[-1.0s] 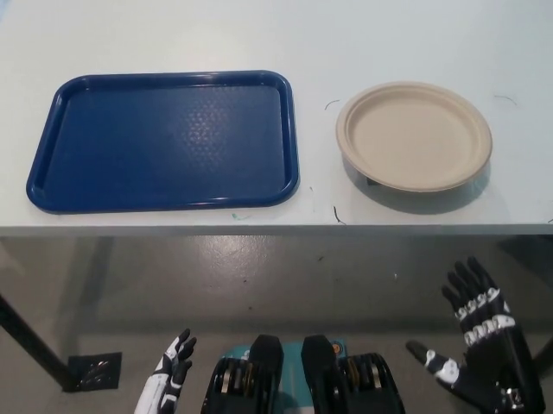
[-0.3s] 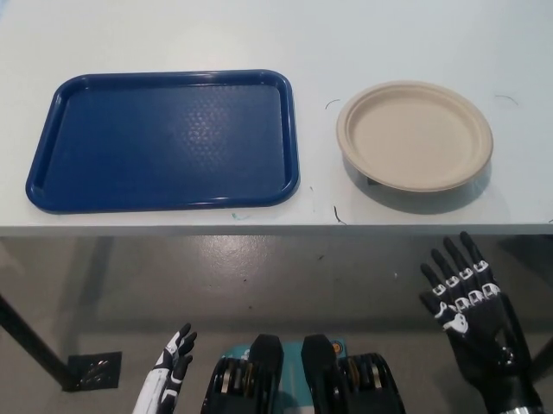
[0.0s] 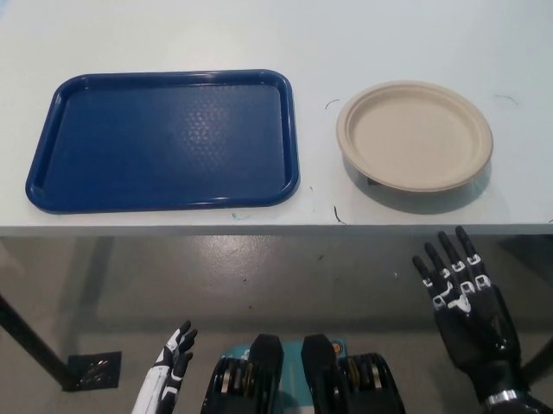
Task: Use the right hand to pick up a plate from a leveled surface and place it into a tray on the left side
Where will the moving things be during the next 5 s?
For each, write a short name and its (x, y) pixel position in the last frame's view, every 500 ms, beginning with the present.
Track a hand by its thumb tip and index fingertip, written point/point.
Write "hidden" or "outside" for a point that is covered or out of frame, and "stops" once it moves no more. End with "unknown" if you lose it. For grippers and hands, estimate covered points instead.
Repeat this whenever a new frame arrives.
beige paper plate: (415, 136) (415, 136) (415, 136) (415, 136) (415, 136) (415, 136) (415, 136) (415, 135) (415, 129) (411, 110) (410, 94)
left robot hand: (190, 353)/(188, 322) (191, 346)/(189, 315) (188, 338)/(187, 308) (188, 332)/(187, 302) stops
right robot hand: (434, 273)/(459, 228) (462, 228)/(464, 203) (473, 206)/(461, 193) (478, 237)/(464, 220) (482, 240)/(467, 223) (471, 221)/(457, 210) (459, 213)/(446, 207) (457, 198)/(444, 195) (447, 165)/(438, 172) (434, 138)/(427, 146) (436, 139)/(429, 134)

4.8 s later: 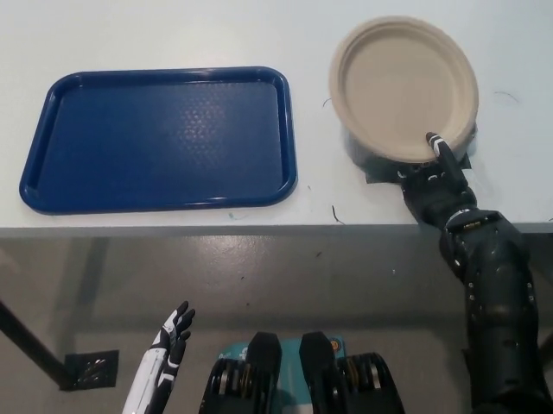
beige paper plate: (404, 90) (420, 101) (418, 51) (320, 36) (215, 75) (150, 113) (129, 121) (134, 126) (137, 132) stops
left robot hand: (188, 332)/(187, 302) (188, 331)/(186, 301) (187, 330)/(186, 300) (187, 331)/(186, 301) (192, 332)/(191, 303) (198, 332)/(198, 303) (202, 329)/(204, 300) (204, 329)/(206, 299) (206, 333)/(207, 303) (207, 336)/(209, 305) (209, 337)/(211, 306)
right robot hand: (429, 135)/(423, 131) (445, 145)/(439, 138) (443, 92)/(438, 88) (346, 70)/(343, 67) (241, 105)/(244, 100) (168, 132)/(186, 119) (137, 115)/(175, 83) (198, 47)/(241, 24) (280, 88)/(317, 39) (347, 245)/(382, 156) (403, 408)/(438, 316)

